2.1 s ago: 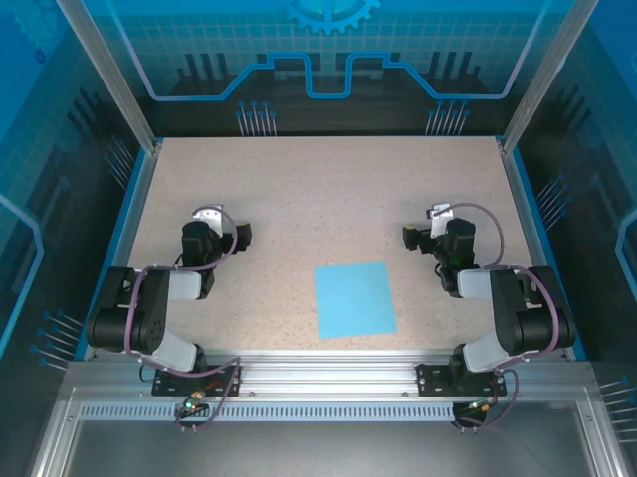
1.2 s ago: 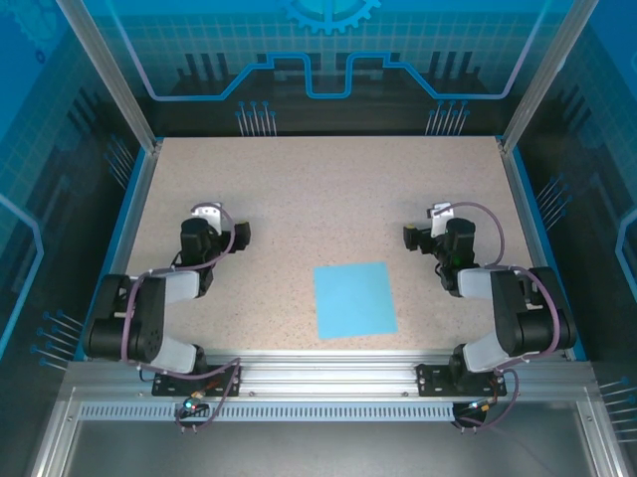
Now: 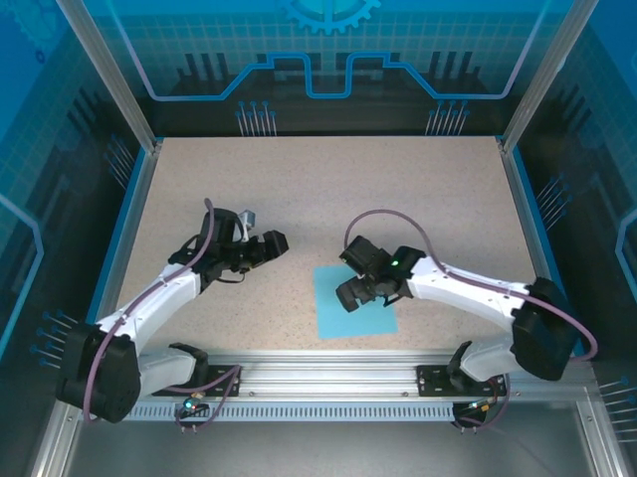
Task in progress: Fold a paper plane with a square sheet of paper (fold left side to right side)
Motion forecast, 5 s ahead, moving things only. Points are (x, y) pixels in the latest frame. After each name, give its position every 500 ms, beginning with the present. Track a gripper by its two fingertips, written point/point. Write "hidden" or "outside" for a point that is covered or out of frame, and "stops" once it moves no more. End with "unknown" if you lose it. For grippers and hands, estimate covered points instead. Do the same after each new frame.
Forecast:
light blue paper sheet: (354, 300) (352, 299) (348, 294) (340, 271) (334, 253) (335, 253) (336, 252) (336, 251) (339, 246) (341, 240) (350, 214)
robot's left gripper: (264, 257)/(286, 245) (272, 262)/(295, 253) (269, 257)/(293, 247) (266, 254)/(291, 243) (274, 253)/(298, 240) (299, 258)/(317, 247) (304, 265)/(323, 254) (304, 264)/(322, 255) (305, 264)/(321, 255) (291, 241)/(310, 230) (285, 198)/(298, 191)
robot's right gripper: (349, 296)/(381, 278) (342, 311)/(372, 293) (334, 305)/(363, 289) (325, 273)/(352, 259) (322, 258)/(350, 242) (344, 244)/(375, 233) (339, 243)/(369, 234) (336, 246)/(365, 239) (336, 252)/(355, 247) (340, 245)/(346, 244) (354, 212)/(358, 210)

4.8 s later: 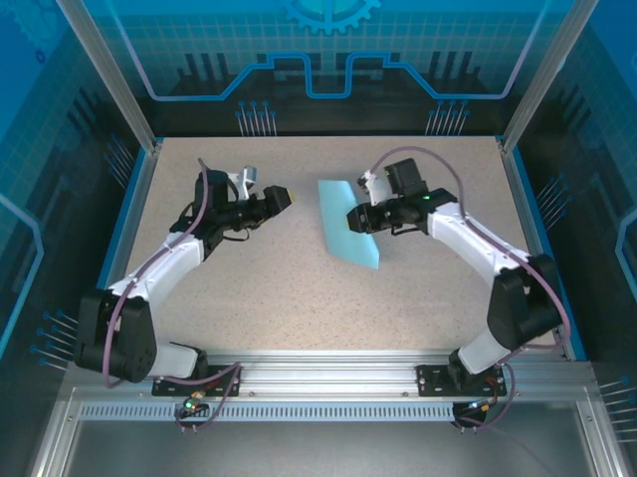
light blue paper sheet: (346, 223) (352, 205) (342, 204) (341, 214) (340, 241) (333, 258) (331, 264) (336, 264) (340, 264) stops
robot's left gripper: (276, 210)/(293, 199) (297, 188)/(305, 188) (312, 194)/(315, 198) (313, 202)/(313, 202) (311, 242)/(311, 242) (306, 255)/(306, 255) (304, 259)/(305, 259) (315, 258)/(327, 253) (325, 259)/(336, 255) (330, 257)/(332, 257) (330, 257)/(332, 257)
robot's right gripper: (347, 223)/(353, 222) (351, 206)/(353, 203) (346, 210)/(347, 206) (354, 210)/(365, 203) (367, 234)/(393, 231) (365, 251)/(372, 252) (353, 262)/(356, 263) (352, 262)/(356, 263) (350, 255)/(358, 257) (341, 242)/(355, 247) (339, 253)/(346, 255)

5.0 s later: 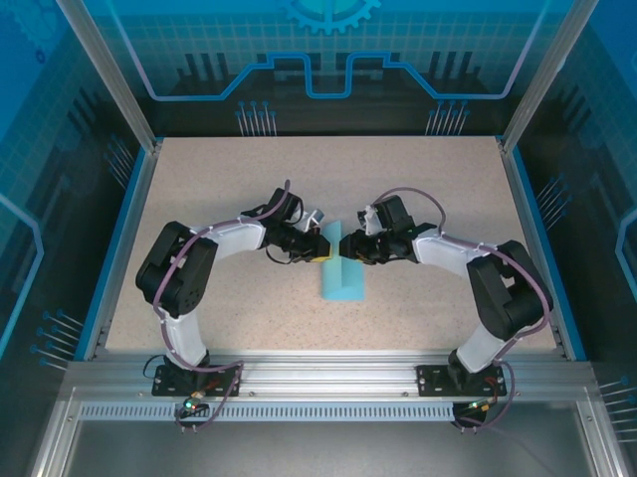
robot's left gripper: (330, 257)/(332, 257) (325, 259)/(333, 256) (320, 261)/(334, 257) (322, 267)/(337, 264) stops
robot's right gripper: (339, 253)/(347, 255) (343, 252)/(343, 252) (353, 259)/(353, 259) (357, 262)/(357, 262) (359, 263)/(367, 264) (374, 259)/(397, 264) (377, 256)/(407, 265) stops

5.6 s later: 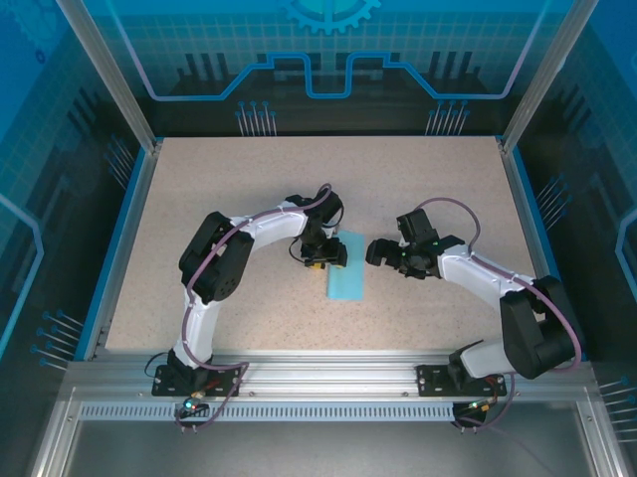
robot's left gripper: (323, 269)/(340, 268) (323, 269)/(340, 268) (323, 269)/(340, 268) (323, 269)/(340, 268) (323, 269)/(340, 268) (323, 268)/(341, 268) (329, 256)/(344, 256) (342, 267)/(346, 266) (333, 272)/(336, 272) (324, 270)/(326, 270) (332, 261)/(334, 260)
robot's right gripper: (373, 257)/(402, 266) (370, 260)/(385, 265) (362, 264)/(363, 264) (359, 264)/(359, 264) (358, 269)/(359, 269) stops

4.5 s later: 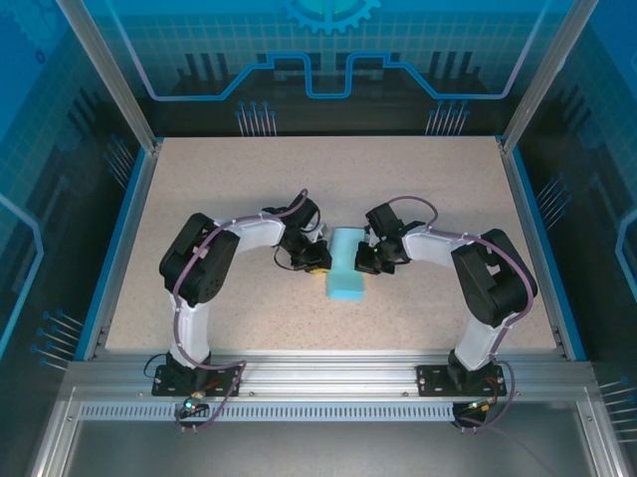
robot's left gripper: (325, 271)/(328, 270) (329, 260)/(331, 259) (339, 272)/(342, 271) stops
robot's right gripper: (359, 269)/(359, 270) (359, 269)/(359, 269) (359, 269)/(359, 269) (357, 264)/(357, 264) (348, 252)/(348, 252) (350, 254)/(350, 254) (358, 247)/(364, 249) (363, 250)/(373, 254) (359, 247)/(368, 251) (356, 250)/(360, 251) (353, 254)/(357, 256)

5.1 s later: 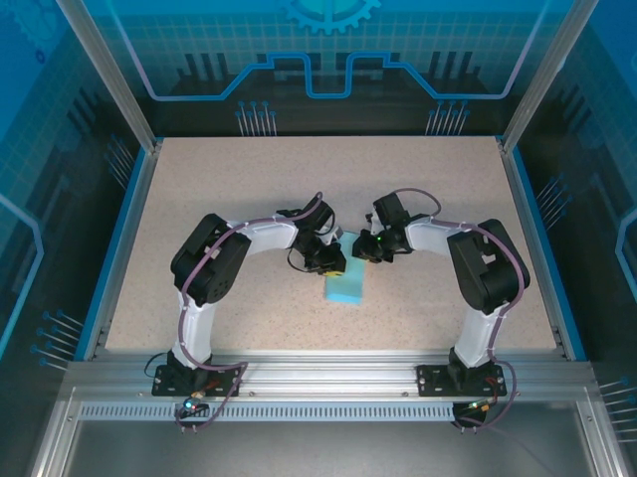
robot's left gripper: (339, 275)/(343, 274) (340, 275)/(343, 274) (336, 280)/(340, 279) (327, 292)/(331, 292) (322, 301)/(326, 301) (341, 271)/(345, 271) (339, 286)/(342, 286) (339, 287)/(342, 286) (339, 287)/(342, 286) (346, 271)/(349, 270) (345, 263)/(348, 262)
robot's right gripper: (354, 256)/(358, 257) (357, 257)/(359, 258) (357, 257)/(359, 258) (357, 257)/(359, 258) (357, 256)/(358, 256) (356, 255)/(358, 256) (354, 246)/(359, 247) (355, 273)/(357, 274) (358, 284)/(359, 284) stops

